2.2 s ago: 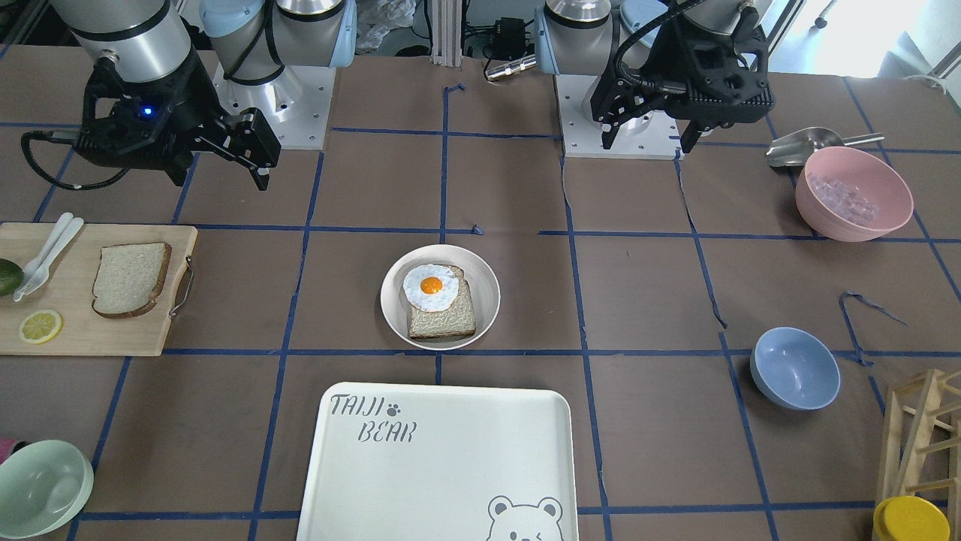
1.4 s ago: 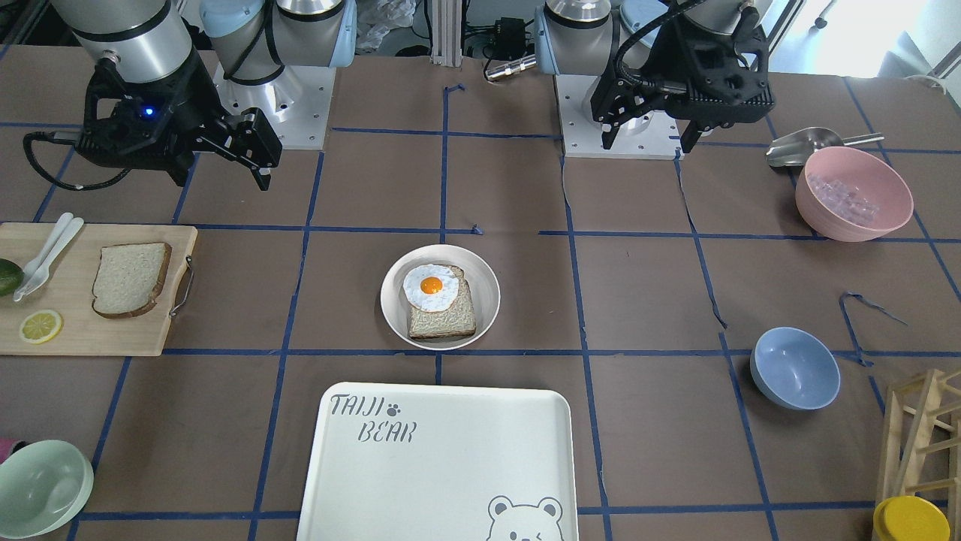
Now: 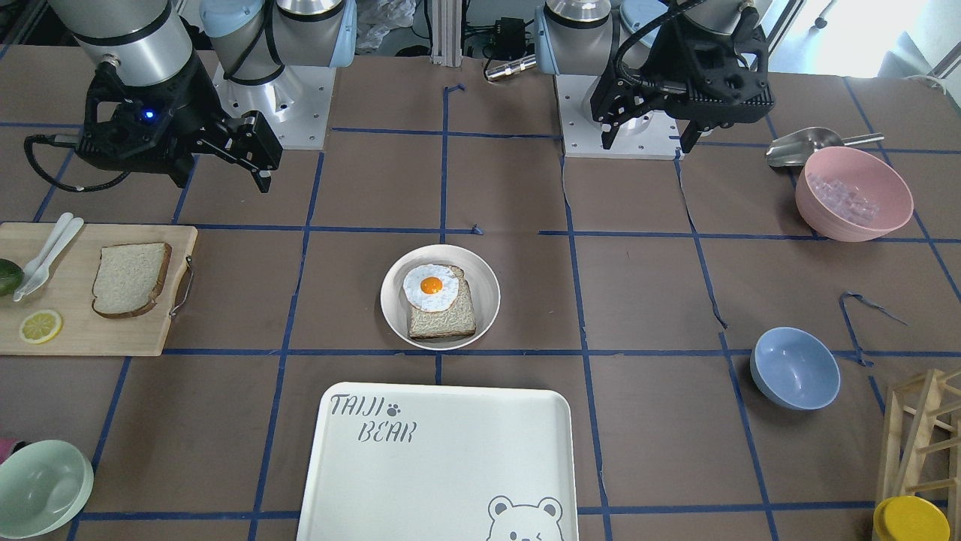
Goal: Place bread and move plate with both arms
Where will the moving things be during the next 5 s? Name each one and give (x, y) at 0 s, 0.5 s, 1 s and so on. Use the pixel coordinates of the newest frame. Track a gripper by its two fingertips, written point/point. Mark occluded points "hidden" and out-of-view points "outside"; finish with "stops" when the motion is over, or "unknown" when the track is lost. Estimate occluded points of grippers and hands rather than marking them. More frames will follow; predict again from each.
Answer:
robot's right gripper: (265, 188)/(190, 184) (265, 190)/(190, 185) (251, 208)/(178, 202) (177, 255)/(108, 240) (164, 281)/(115, 266) (157, 301)/(117, 286) (160, 309)/(123, 293) (161, 309)/(126, 294) (160, 308)/(132, 296) (158, 308)/(137, 298) (149, 304)/(148, 304)

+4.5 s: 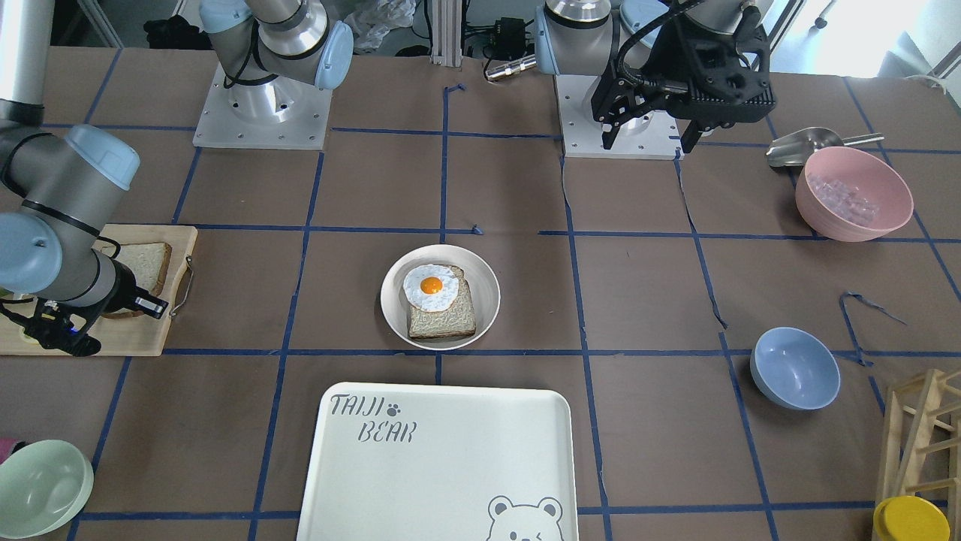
plain bread slice: (131, 280) (133, 275) (135, 271) (165, 264) (225, 255) (323, 255) (419, 259) (423, 265) (426, 271) (429, 284) (431, 298)
robot's right gripper: (158, 308)/(136, 298) (149, 304)/(148, 304) (144, 294)/(142, 293) (142, 274)/(140, 273) (206, 262)/(205, 261) (353, 262)/(352, 262) (417, 267)/(416, 266) (418, 269)/(417, 268) (419, 282)/(418, 281) (425, 300)/(423, 299) (442, 302)/(426, 288)

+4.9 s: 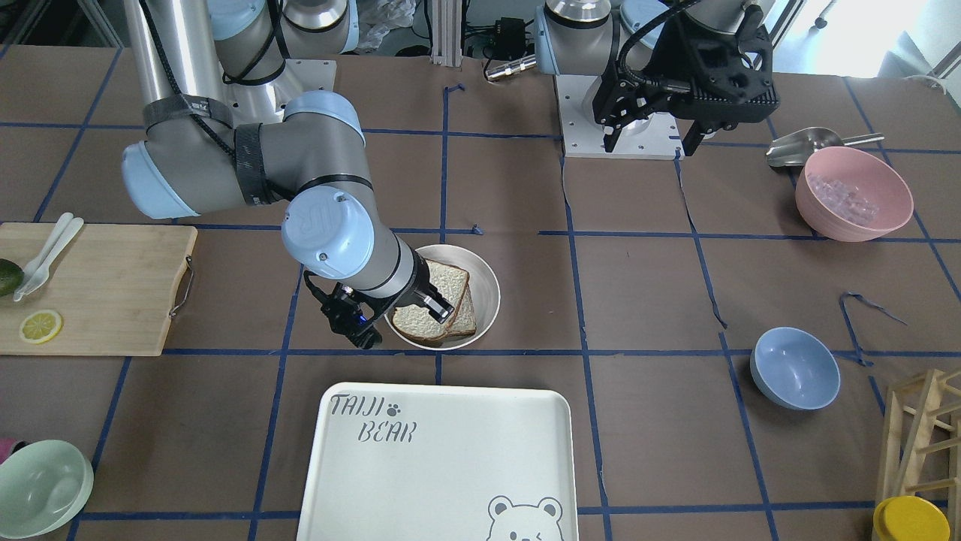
robot's left gripper: (677, 151)/(606, 148) (677, 151)/(606, 148) (676, 151)/(606, 149) (673, 157)/(603, 154) (645, 197)/(580, 197) (588, 258)/(531, 261) (548, 292)/(496, 294) (540, 293)/(490, 296) (529, 280)/(480, 282) (517, 279)/(478, 279) (492, 279)/(488, 279)
robot's right gripper: (441, 301)/(429, 290) (411, 313)/(376, 287) (340, 276)/(281, 257) (291, 242)/(220, 239) (281, 231)/(207, 228) (264, 231)/(188, 230) (262, 222)/(186, 221) (262, 217)/(186, 216) (260, 217)/(184, 216) stops

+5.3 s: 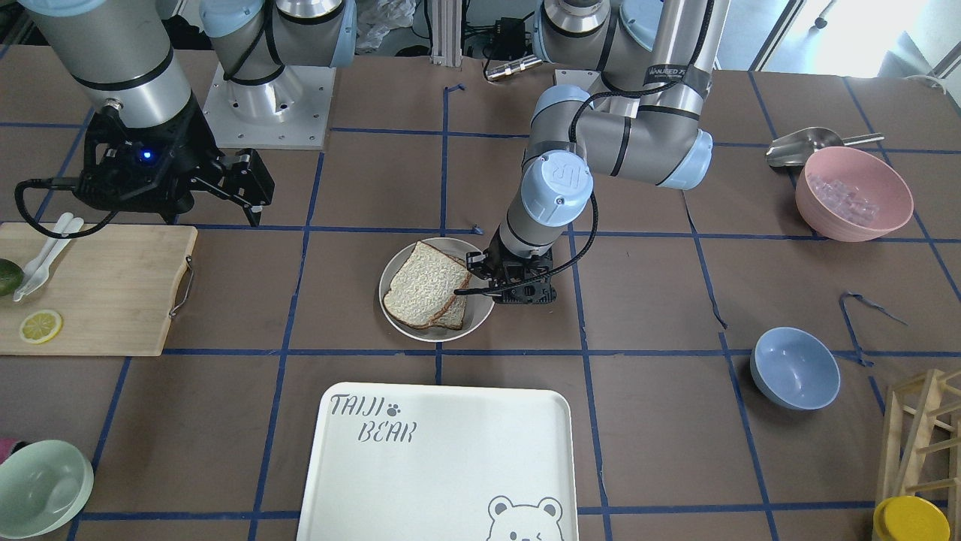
plain bread slice: (425, 286) (421, 325) (416, 364) (412, 404) (419, 430) (428, 455) (432, 464) stops
round white plate: (437, 289) (434, 328) (431, 367) (428, 406) (435, 431) (442, 455) (444, 463) stops
bread slice with egg topping: (435, 295) (432, 334) (430, 373) (427, 412) (434, 436) (443, 460) (446, 467) stops
robot's left gripper: (493, 280)/(490, 280) (488, 289)/(486, 289) (490, 320)/(488, 320) (491, 381)/(489, 381) (501, 433)/(498, 433) (506, 436)/(504, 437) (515, 433)/(497, 437) (544, 379)/(493, 391) (590, 275)/(529, 284) (653, 181)/(584, 183) (666, 164)/(596, 164)

